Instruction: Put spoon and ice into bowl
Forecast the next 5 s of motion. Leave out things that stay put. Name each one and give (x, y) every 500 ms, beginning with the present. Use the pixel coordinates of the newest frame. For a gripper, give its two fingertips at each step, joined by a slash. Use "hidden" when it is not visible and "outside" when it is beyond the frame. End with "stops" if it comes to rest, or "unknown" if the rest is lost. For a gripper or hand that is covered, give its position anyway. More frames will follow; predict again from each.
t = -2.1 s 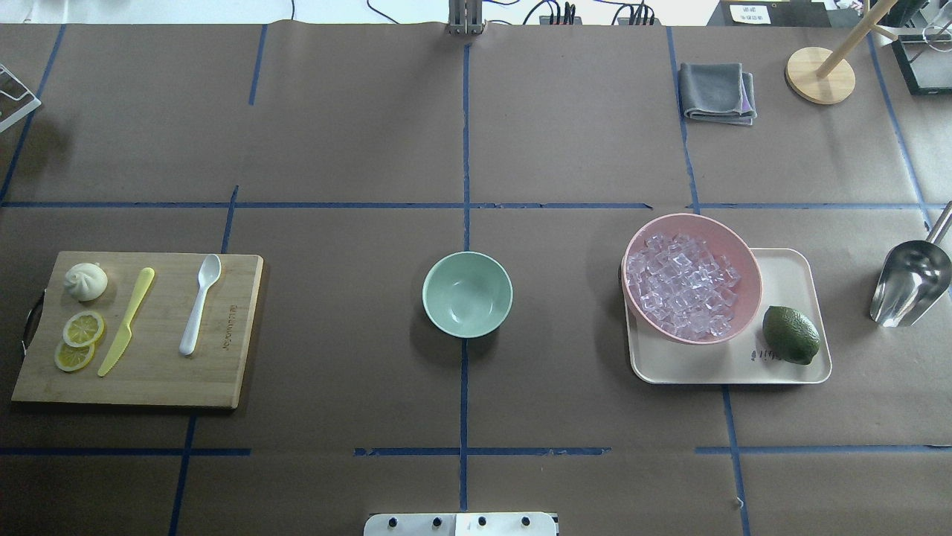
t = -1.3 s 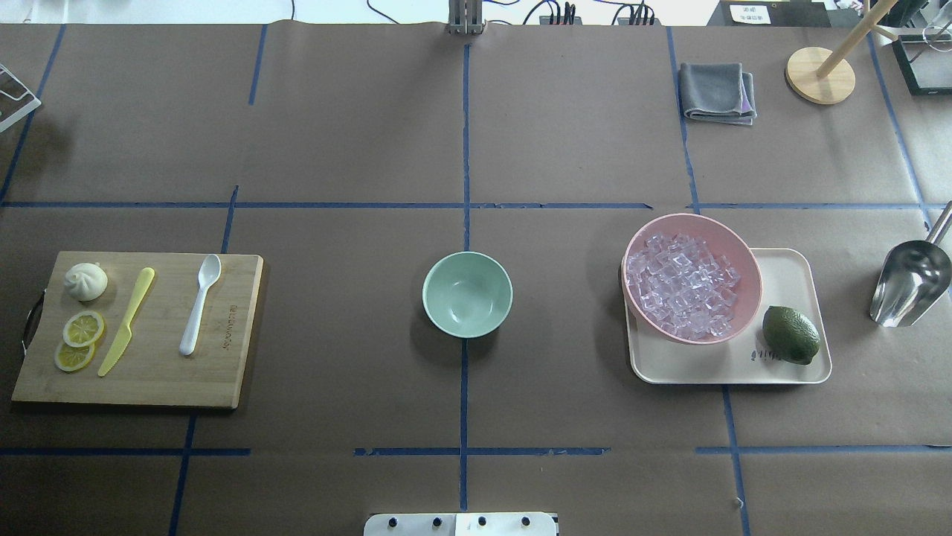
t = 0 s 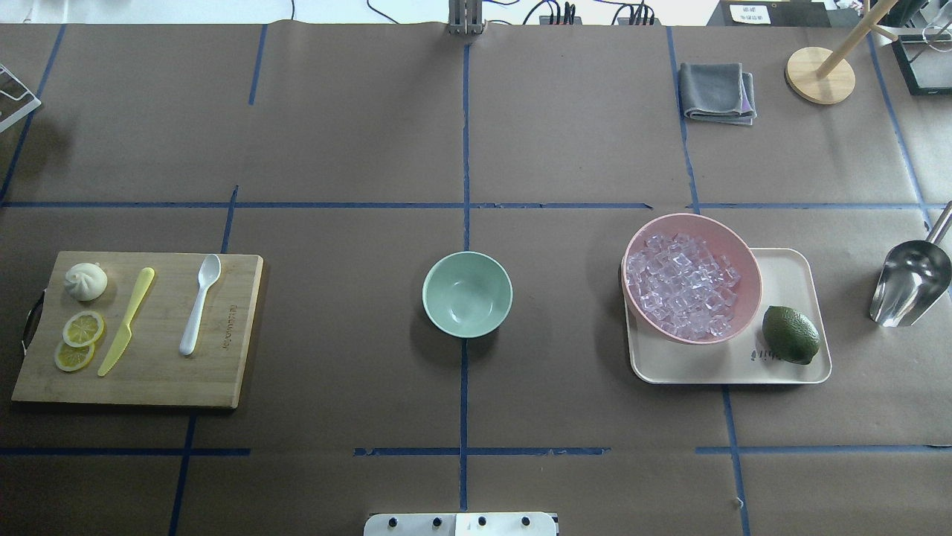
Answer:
white plastic spoon: (199, 302) (199, 302) (199, 302) (199, 302) (199, 302) (199, 302) (199, 302) (198, 302) (227, 295) (333, 305) (423, 306)
robot's left gripper: outside (63, 254)/(122, 263) (145, 280)/(202, 291) (171, 277)/(221, 287) (175, 279)/(221, 289) (179, 286)/(225, 296) (188, 292)/(220, 299) (202, 295)/(209, 296) (221, 288)/(229, 290) (339, 298)/(347, 301) (430, 296)/(438, 299)

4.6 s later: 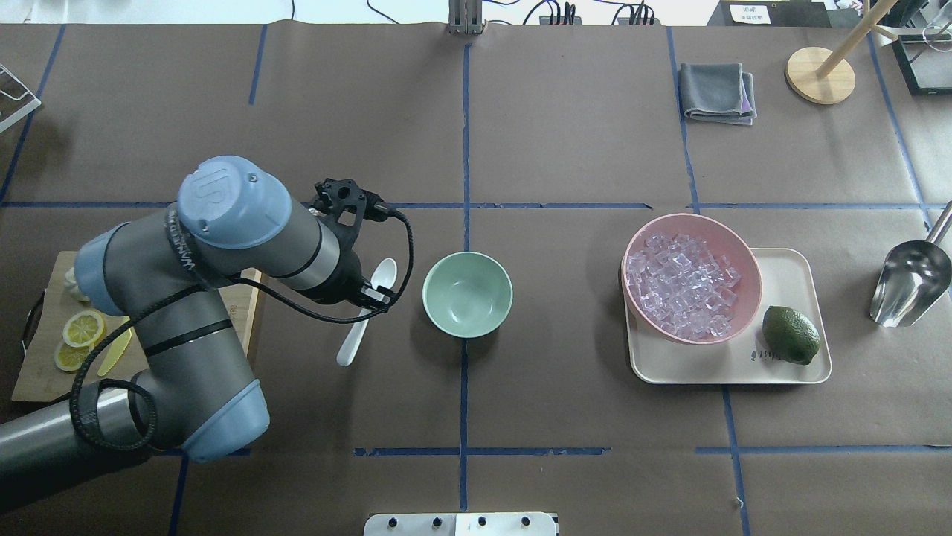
white plastic spoon: (369, 310) (445, 304) (463, 313) stops
robot's left gripper: (368, 301)/(375, 304) (450, 294)/(458, 297) (450, 296)/(479, 305) (405, 272)/(459, 291) (271, 228)/(324, 254) (56, 188)/(118, 207) outside outside outside stops
robot's right gripper: outside outside outside outside outside outside outside (893, 183)/(944, 172) (779, 191)/(836, 182) (690, 251)/(749, 238) (676, 280)/(729, 267)

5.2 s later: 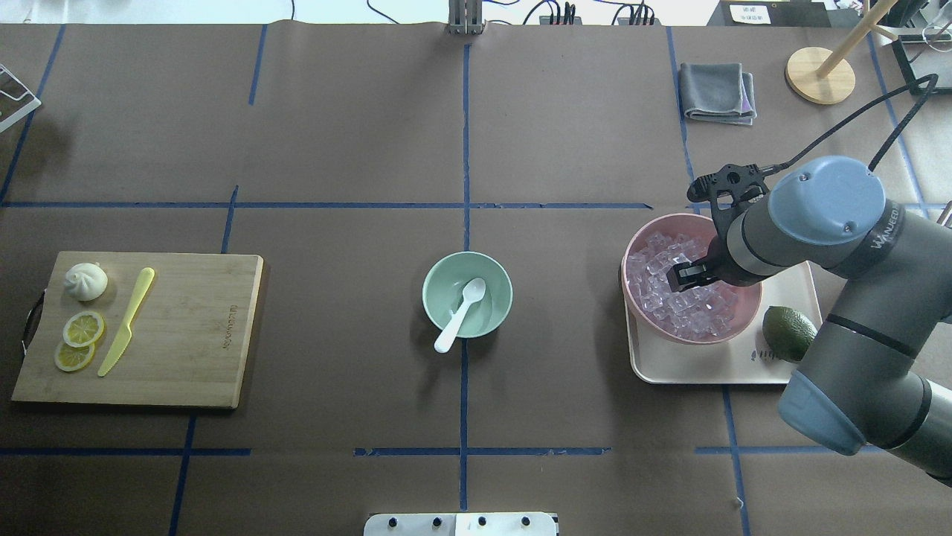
clear ice cube: (677, 284) (677, 284) hidden hidden hidden hidden hidden hidden (469, 284) stops
robot's right gripper: (678, 284)/(723, 273) (681, 288)/(717, 279) (690, 286)/(705, 282) (643, 267)/(659, 265) (547, 271)/(563, 275) (480, 275)/(495, 281) (465, 281)/(480, 287) (458, 288)/(485, 299) (449, 268)/(502, 287) (521, 195)/(581, 207) (679, 123)/(742, 120)

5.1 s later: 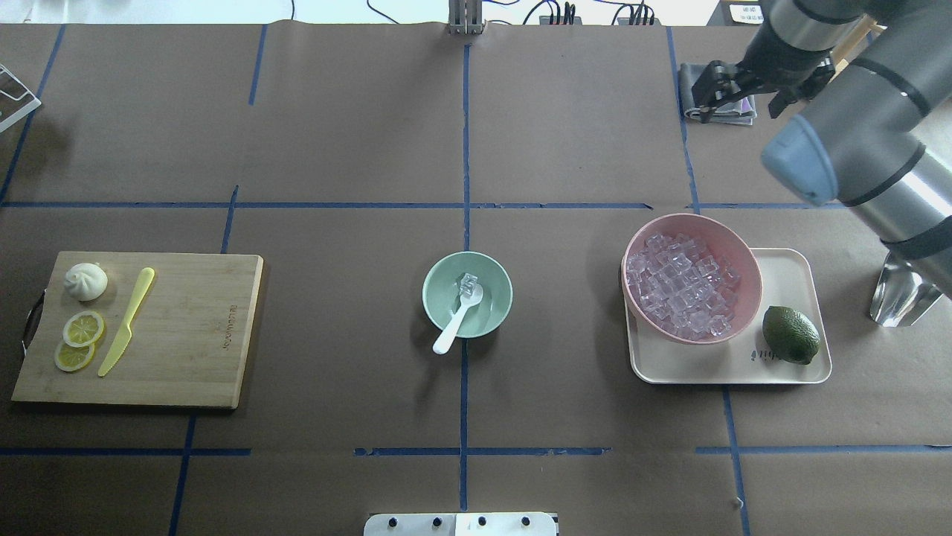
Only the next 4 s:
robot's right gripper: (703, 120)/(767, 115) (881, 143)/(940, 125) outside outside stops

